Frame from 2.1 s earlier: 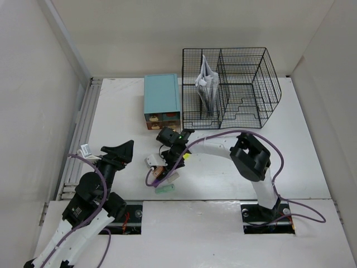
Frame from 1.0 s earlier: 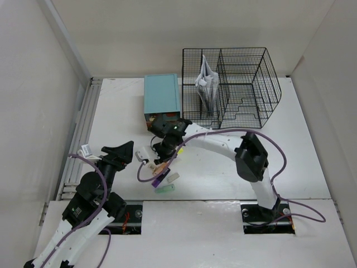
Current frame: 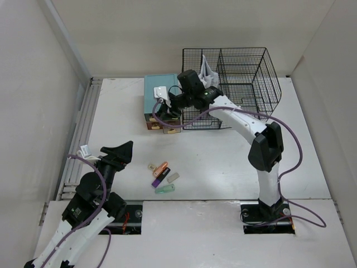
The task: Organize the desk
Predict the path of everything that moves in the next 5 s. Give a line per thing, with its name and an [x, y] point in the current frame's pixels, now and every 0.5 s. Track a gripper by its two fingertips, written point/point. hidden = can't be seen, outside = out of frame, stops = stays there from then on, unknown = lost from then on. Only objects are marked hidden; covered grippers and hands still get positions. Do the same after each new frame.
robot's left gripper: [120, 148]/[130, 141] [121, 148]/[130, 141] [121, 148]/[131, 142] [115, 146]/[124, 140] [103, 148]/[112, 141] [98, 149]/[107, 141] stops
robot's right gripper: [159, 117]/[159, 112] [162, 120]/[161, 116] [167, 124]/[165, 116] [160, 162]/[158, 159] [161, 181]/[158, 177] [155, 184]/[151, 179] [156, 187]/[152, 181] [160, 187]/[156, 181] [160, 186]/[157, 182] [149, 167]/[146, 162] [162, 116]/[162, 111]

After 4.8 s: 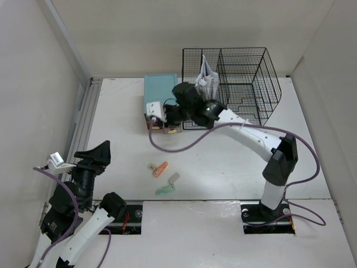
purple-capped black highlighter: hidden [162, 119] [166, 118] [170, 119] [171, 121] hidden hidden hidden hidden hidden hidden
small clear drawer with gold handle: [172, 124] [172, 124] [172, 124] [172, 124] [172, 124] [172, 124] hidden hidden [171, 116] stops
robot's left gripper: [98, 149]/[107, 141] [98, 149]/[107, 141] [97, 149]/[107, 141] [97, 149]/[106, 141] [97, 149]/[106, 141] [97, 149]/[106, 141] [111, 150]/[122, 141] [120, 150]/[130, 141] [137, 148]/[144, 143] [148, 140]/[158, 132] [151, 136]/[159, 128]
robot's right gripper: [157, 125]/[156, 119] [157, 124]/[156, 119] [162, 116]/[161, 112] [165, 121]/[164, 116] [169, 122]/[168, 119] [168, 131]/[168, 131] [167, 134]/[167, 134] [167, 121]/[167, 121] [172, 125]/[177, 105] [195, 105]/[196, 101] [198, 108]/[201, 102]

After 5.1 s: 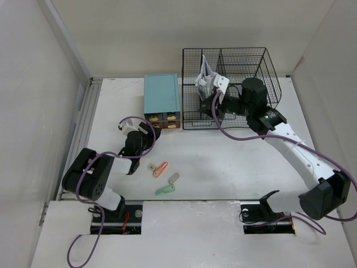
small clear drawer with gold handle: [155, 126] [155, 126] [155, 126] [155, 127] [155, 133] [156, 137] stops
robot's left gripper: [151, 136]/[159, 128] [151, 130]/[157, 123] [154, 127]/[157, 124] [153, 128]/[156, 125] [153, 141]/[156, 138] [153, 150]/[160, 143] [150, 147]/[159, 138] [125, 125]/[134, 122] [102, 137]/[117, 133] [98, 139]/[112, 135] [97, 140]/[111, 136]
robot's right gripper: [198, 109]/[201, 102] [198, 109]/[200, 103] [198, 109]/[200, 103] [197, 110]/[199, 104] [195, 114]/[197, 108] [194, 115]/[196, 109] [194, 117]/[196, 108] [181, 143]/[178, 128] [164, 172]/[160, 167] [160, 176]/[157, 171] [161, 177]/[157, 172]

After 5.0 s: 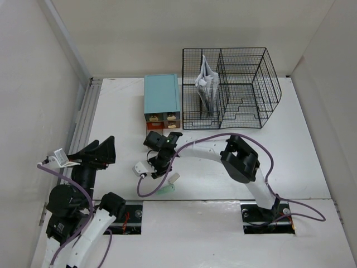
orange translucent cutter: hidden hidden [161, 170] [160, 163] [156, 148] [151, 133] [156, 136] hidden [161, 134] stops
robot's right gripper: [161, 176]/[157, 172] [160, 178]/[156, 172] [159, 180]/[156, 177] [153, 170]/[151, 166] [145, 136]/[143, 131] [144, 136]/[142, 131] [146, 136]/[144, 128] [158, 154]/[156, 151] [170, 192]/[167, 187] [163, 188]/[160, 182] [163, 193]/[160, 185]

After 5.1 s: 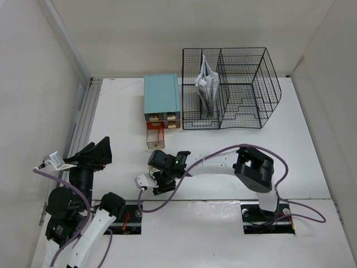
small clear drawer with gold handle: [156, 137] [156, 137] [156, 137] [156, 137] [156, 137] [156, 137] hidden hidden [155, 126] stops
robot's left gripper: [92, 142]/[106, 136] [92, 142]/[106, 136] [92, 142]/[106, 136] [92, 142]/[106, 136] [92, 142]/[106, 136] [92, 142]/[106, 137] [92, 142]/[106, 137] [100, 142]/[112, 135] [130, 140]/[132, 138] [155, 141]/[161, 133] [167, 134]/[171, 126]
robot's right gripper: [164, 193]/[160, 185] [162, 187]/[160, 184] [147, 134]/[147, 130] [151, 134]/[151, 131] [150, 133]/[150, 133] [154, 156]/[154, 156] [158, 144]/[158, 144] [158, 128]/[158, 128] [169, 115]/[170, 111] [191, 106]/[193, 99] [196, 109]/[197, 102]

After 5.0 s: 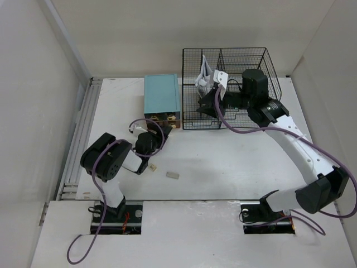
small clear drawer with gold handle: [172, 125] [172, 125] [172, 125] [172, 130] [172, 134] stops
robot's left gripper: [167, 134]/[171, 126] [168, 131]/[170, 124] [170, 126]/[171, 123] [171, 134]/[172, 130] [172, 148]/[173, 137] [176, 141]/[179, 135] [148, 123]/[156, 121] [118, 138]/[135, 134] [105, 142]/[119, 138] stops
robot's right gripper: [196, 109]/[198, 102] [196, 112]/[197, 105] [195, 112]/[196, 105] [194, 114]/[195, 107] [193, 118]/[194, 107] [194, 119]/[195, 111] [190, 132]/[192, 111] [172, 176]/[171, 170] [170, 178]/[170, 171] [168, 170]/[168, 168] [163, 139]/[164, 136]

